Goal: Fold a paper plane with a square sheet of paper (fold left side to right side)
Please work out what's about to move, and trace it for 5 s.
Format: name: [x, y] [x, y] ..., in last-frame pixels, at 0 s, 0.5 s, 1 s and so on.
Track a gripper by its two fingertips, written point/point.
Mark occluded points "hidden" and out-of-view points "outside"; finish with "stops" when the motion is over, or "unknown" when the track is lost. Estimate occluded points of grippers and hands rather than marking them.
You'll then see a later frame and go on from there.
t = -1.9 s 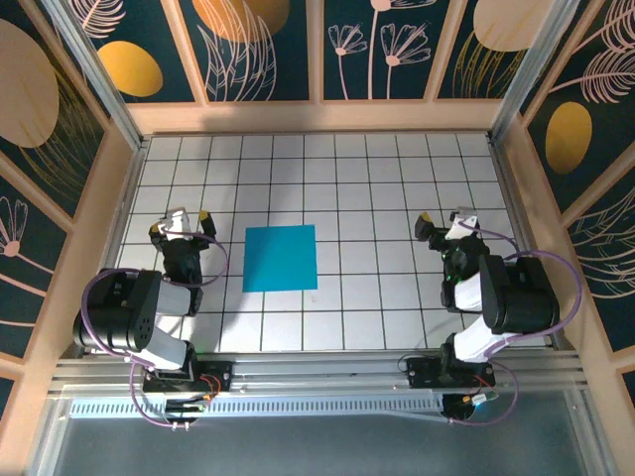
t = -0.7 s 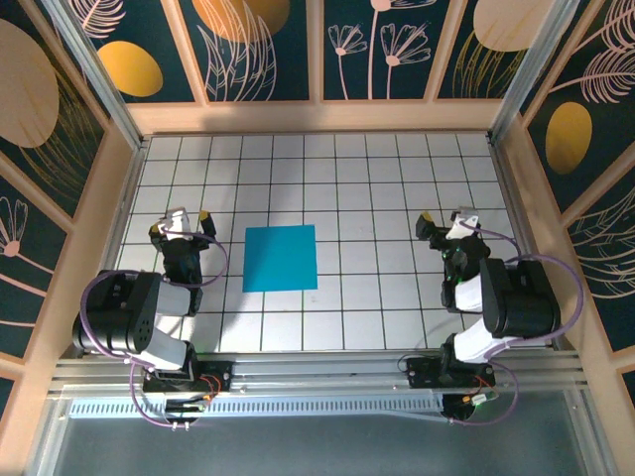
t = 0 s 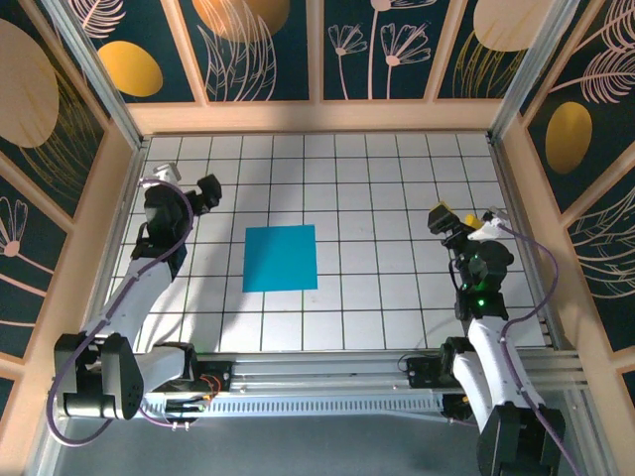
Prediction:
blue paper sheet: [281, 258] [281, 258] [284, 257] [286, 256] [294, 255] [321, 256] stops
robot's left gripper: [175, 191]/[207, 178] [217, 232]/[241, 216] [257, 248]/[280, 235] [280, 257]/[302, 243] [295, 257]/[317, 242] [323, 258]/[345, 244] [326, 258]/[348, 243] [326, 251]/[348, 235] [290, 222]/[313, 206] [287, 258]/[302, 247] [299, 274]/[312, 266]
robot's right gripper: [440, 204]/[466, 216] [387, 218]/[406, 232] [358, 223]/[380, 237] [361, 228]/[386, 243] [364, 230]/[389, 244] [365, 231]/[391, 245] [365, 228]/[392, 241] [362, 218]/[389, 231] [353, 210]/[383, 218] [330, 215]/[362, 216] [326, 226]/[357, 225]

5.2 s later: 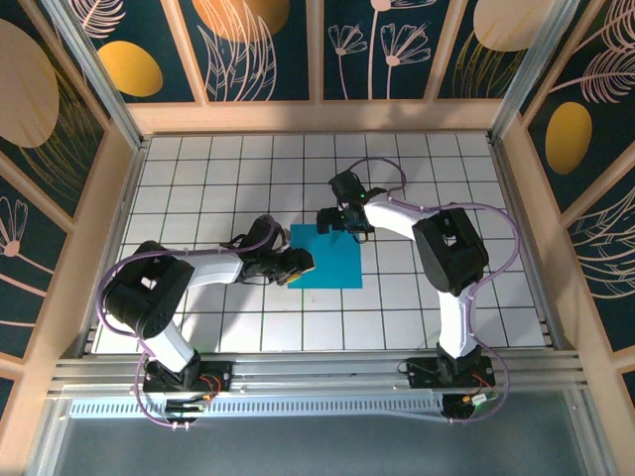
blue paper sheet: [325, 256] [326, 254] [323, 253] [324, 251] [337, 238] [339, 223] [317, 223] [309, 223] [314, 235] [305, 256] [304, 255]
robot's left gripper: [300, 275]/[313, 267] [302, 273]/[315, 266] [303, 273]/[315, 265] [300, 264]/[314, 255] [256, 232]/[268, 219] [264, 207]/[271, 209] [286, 204]/[289, 215] [288, 213]/[288, 213] [293, 230]/[293, 230] [284, 250]/[284, 250] [283, 250]/[283, 250]
robot's right gripper: [325, 228]/[356, 226] [319, 235]/[349, 232] [318, 246]/[342, 243] [324, 249]/[335, 247] [335, 227]/[342, 228] [332, 209]/[335, 209] [307, 211]/[309, 210] [310, 208]/[313, 207] [337, 207]/[351, 212] [345, 237]/[352, 240] [334, 254]/[335, 254]

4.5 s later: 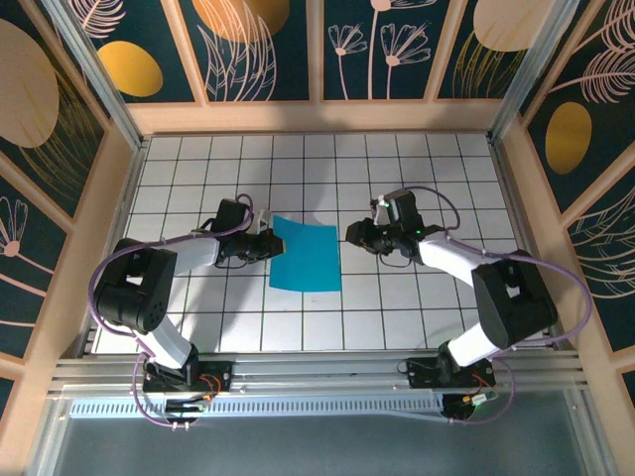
blue paper sheet: [305, 256] [304, 255] [303, 255] [311, 255] [317, 254] stops
robot's left gripper: [284, 250]/[284, 250] [283, 250]/[283, 250] [282, 249]/[288, 247] [291, 247]/[301, 243] [305, 247]/[317, 242] [307, 247]/[316, 244] [308, 248]/[309, 247] [308, 248]/[309, 247] [308, 248]/[309, 247] [299, 240]/[307, 238] [290, 245]/[303, 242]
robot's right gripper: [345, 237]/[351, 241] [334, 254]/[335, 254] [332, 255]/[332, 255] [332, 255]/[332, 255] [331, 255]/[332, 255] [331, 255]/[331, 255] [332, 250]/[336, 252] [329, 243]/[342, 249] [321, 247]/[327, 251] [327, 249]/[327, 249] [326, 253]/[326, 253]

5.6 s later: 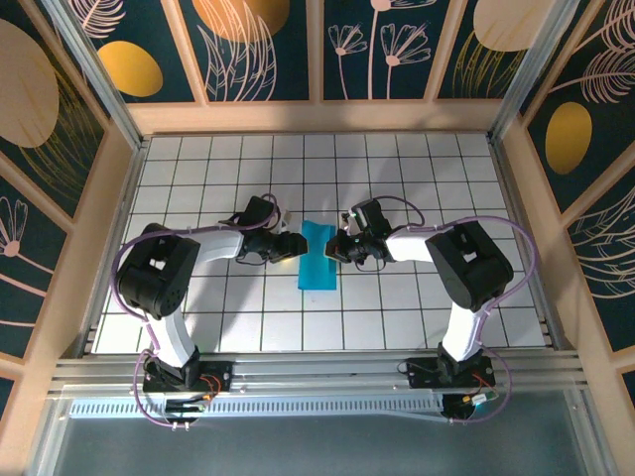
robot's right gripper: [325, 254]/[326, 254] [326, 254]/[328, 255] [338, 243]/[349, 247] [354, 239]/[366, 244] [356, 240]/[368, 245] [356, 240]/[369, 245] [356, 240]/[369, 245] [356, 240]/[369, 245] [351, 241]/[363, 246] [336, 251]/[343, 254] [324, 256]/[324, 256]

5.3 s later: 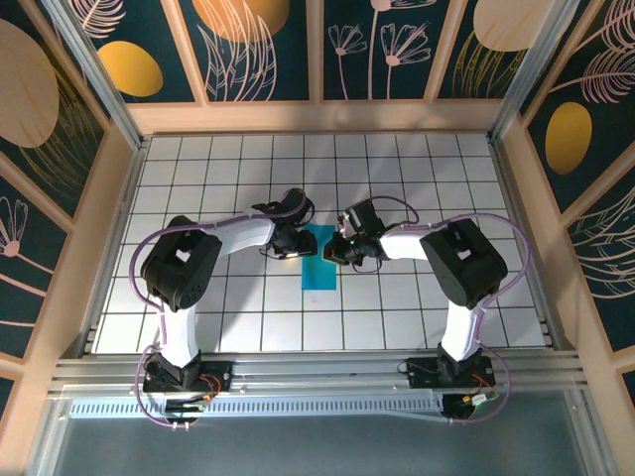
robot's left gripper: [296, 256]/[311, 254] [295, 253]/[312, 251] [301, 233]/[307, 232] [311, 255]/[311, 255] [308, 260]/[308, 260] [299, 260]/[299, 260] [292, 253]/[292, 253] [307, 259]/[307, 259] stops

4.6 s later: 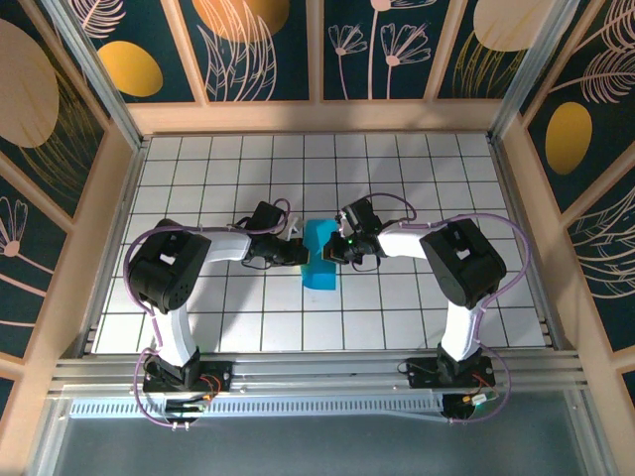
robot's left gripper: [307, 261]/[307, 261] [308, 260]/[308, 260] [308, 260]/[308, 260] [304, 266]/[304, 266] [298, 283]/[298, 283] [307, 261]/[307, 261] [307, 275]/[307, 275] [304, 286]/[304, 286] [297, 297]/[297, 297] [301, 261]/[301, 261] [307, 270]/[307, 270]
robot's right gripper: [324, 258]/[324, 258] [316, 242]/[316, 242] [312, 246]/[312, 246] stops

